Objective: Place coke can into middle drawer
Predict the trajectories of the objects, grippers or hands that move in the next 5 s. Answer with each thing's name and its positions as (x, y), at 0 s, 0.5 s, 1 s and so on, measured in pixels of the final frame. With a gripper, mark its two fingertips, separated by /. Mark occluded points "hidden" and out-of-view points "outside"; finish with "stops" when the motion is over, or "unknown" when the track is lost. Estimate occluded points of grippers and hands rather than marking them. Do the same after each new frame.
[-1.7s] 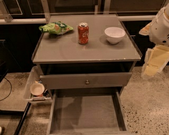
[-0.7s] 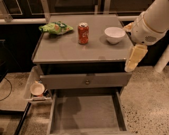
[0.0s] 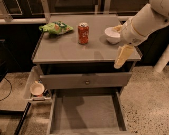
robot gripper: (116, 67)/(112, 29) (115, 66)/(112, 28) (110, 63)/(108, 28) (104, 59)/(103, 27) (97, 55)/(98, 26) (93, 52)/(95, 27) (90, 49)/(92, 26) (86, 47)/(89, 25) (83, 45)/(86, 25) (81, 43)/(85, 25) (79, 42)/(83, 25)

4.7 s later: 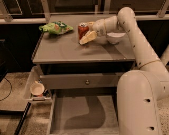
red coke can: (83, 33) (82, 34) (82, 34) (83, 34) (88, 35) (93, 38) (99, 46) (107, 60) (112, 77) (110, 78) (104, 84)
robot gripper: (80, 43)/(84, 25) (79, 41)/(83, 25) (78, 39)/(81, 26) (78, 39)/(82, 27) (83, 39)/(87, 27) (87, 43)/(92, 29) (93, 52)/(98, 37) (101, 67)/(105, 50) (106, 84)/(111, 68) (104, 84)/(109, 69) (97, 90)/(102, 75)

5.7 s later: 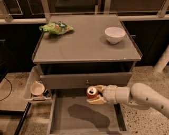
red coke can: (93, 95) (92, 99) (94, 101) (91, 104) (89, 107) (89, 109) (90, 110) (90, 110) (91, 110) (92, 109) (92, 109)
robot gripper: (87, 101)/(91, 88) (87, 105)/(91, 92) (89, 106)/(93, 94) (86, 108)/(90, 97) (84, 111)/(89, 100) (84, 113)/(89, 103) (85, 114)/(90, 104) (85, 114)/(90, 104) (85, 116)/(92, 102) (85, 118)/(94, 99) (85, 122)/(96, 97)

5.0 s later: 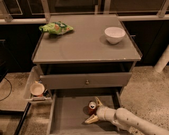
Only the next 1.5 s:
robot gripper: (85, 122)/(96, 97) (88, 121)/(96, 95) (93, 119)/(100, 92) (98, 118)/(102, 90)

